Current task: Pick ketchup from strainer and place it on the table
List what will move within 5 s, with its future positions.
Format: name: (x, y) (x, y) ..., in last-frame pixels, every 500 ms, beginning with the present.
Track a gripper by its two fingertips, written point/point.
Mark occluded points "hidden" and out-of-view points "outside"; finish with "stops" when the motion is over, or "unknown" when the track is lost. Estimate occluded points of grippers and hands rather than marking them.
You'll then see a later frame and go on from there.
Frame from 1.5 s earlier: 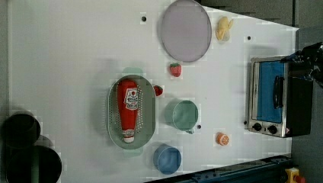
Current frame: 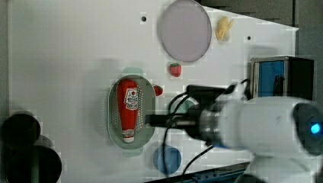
red ketchup bottle: (128, 108) (128, 108) (128, 108) (128, 109) (132, 108) (142, 106) (170, 88) (213, 62) (251, 59) (241, 66) (223, 74)
robot gripper: (146, 119)/(153, 124) (117, 124)/(126, 132) (113, 120)/(128, 124) (115, 113)/(132, 114) (120, 107)/(138, 109) (127, 103)/(148, 107) (155, 85)/(177, 88) (201, 58)/(223, 65) (240, 56)/(260, 64) (230, 63)/(248, 71) (212, 71)/(230, 76)

